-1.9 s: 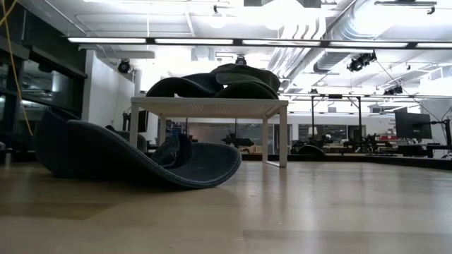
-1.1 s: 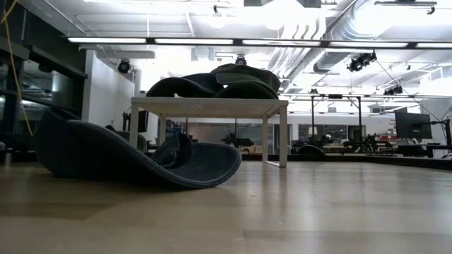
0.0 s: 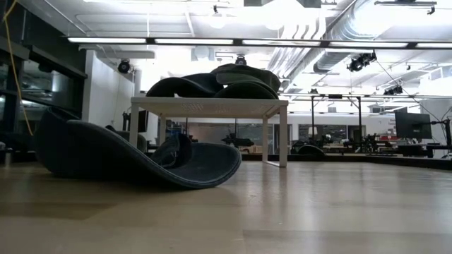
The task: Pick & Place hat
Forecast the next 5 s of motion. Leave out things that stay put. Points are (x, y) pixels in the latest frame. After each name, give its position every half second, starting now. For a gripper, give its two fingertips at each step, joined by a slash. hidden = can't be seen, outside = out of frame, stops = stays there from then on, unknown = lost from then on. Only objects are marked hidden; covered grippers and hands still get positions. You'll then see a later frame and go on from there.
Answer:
black baseball cap: hidden hidden hidden hidden hidden hidden hidden hidden hidden (174, 38) (176, 47)
robot's left gripper: outside outside outside outside outside outside outside outside outside (176, 3)/(177, 1) (178, 11)/(178, 9)

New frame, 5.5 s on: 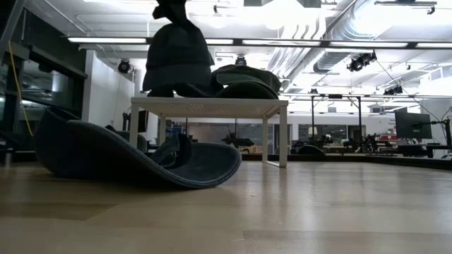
black baseball cap: (178, 56) (181, 62) (184, 68) stops
robot's left gripper: (184, 32)/(185, 31) (190, 43)/(191, 42) (192, 53)/(194, 53) (186, 48)/(192, 46) (172, 37)/(183, 37) (147, 45)/(162, 45) (143, 49)/(155, 48) (148, 27)/(160, 23) (115, 38)/(131, 36) (99, 89)/(117, 85) (90, 101)/(112, 96)
robot's right gripper: outside outside outside outside outside outside outside (337, 0)/(337, 5) (343, 5)/(342, 11) stops

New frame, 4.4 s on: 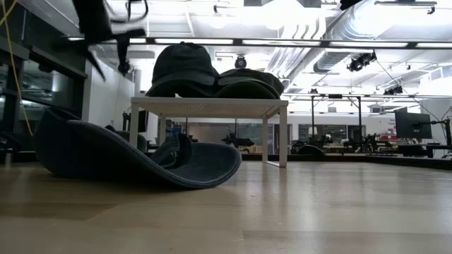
dark green baseball cap: (121, 145) (121, 145) (121, 145) (121, 145) (121, 145) (119, 146) (117, 146) (112, 139) (107, 117) (110, 66) (141, 13)
robot's left gripper: (106, 78)/(123, 74) (94, 101)/(114, 96) (93, 111)/(116, 105) (98, 125)/(120, 121) (96, 135)/(119, 131) (101, 138)/(116, 136) (107, 138)/(108, 138) (104, 123)/(104, 123) (105, 93)/(106, 93) (112, 40)/(113, 40) outside
robot's right gripper: (340, 4)/(340, 9) (340, 4)/(340, 9) (342, 5)/(342, 10) (342, 5)/(341, 10) (342, 5)/(341, 11) (343, 5)/(342, 11) (343, 6)/(343, 11) (343, 6)/(343, 11) (343, 6)/(343, 11) (342, 5)/(342, 11) outside/(333, 3)

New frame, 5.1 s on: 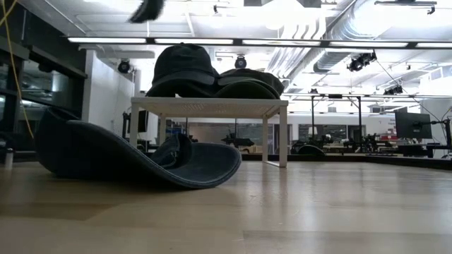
dark green baseball cap: (147, 3) (204, 1) hidden (218, 0) (216, 1) (220, 1) (223, 1) (232, 2) (249, 4) (266, 6) (268, 5)

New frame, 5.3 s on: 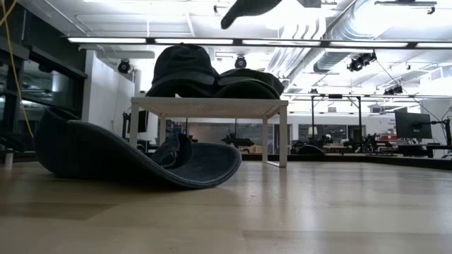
dark green baseball cap: (254, 1) (254, 8) (253, 23) (260, 23) (264, 10) (264, 1) (264, 3) (262, 4) (256, 7) (247, 11) (246, 8)

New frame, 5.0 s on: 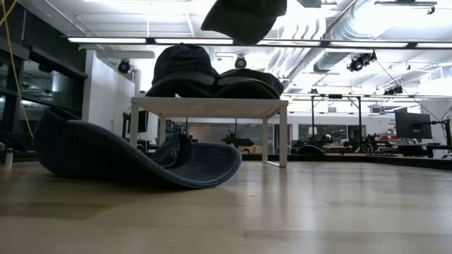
dark green baseball cap: (246, 8) (246, 8) (246, 8) (246, 8) (245, 7) (245, 10) (246, 21) (246, 32) (249, 41) (249, 51) (246, 59)
robot's right gripper: outside outside outside outside outside outside outside outside (255, 3)/(255, 4) (255, 17)/(255, 18) (251, 36)/(252, 36)

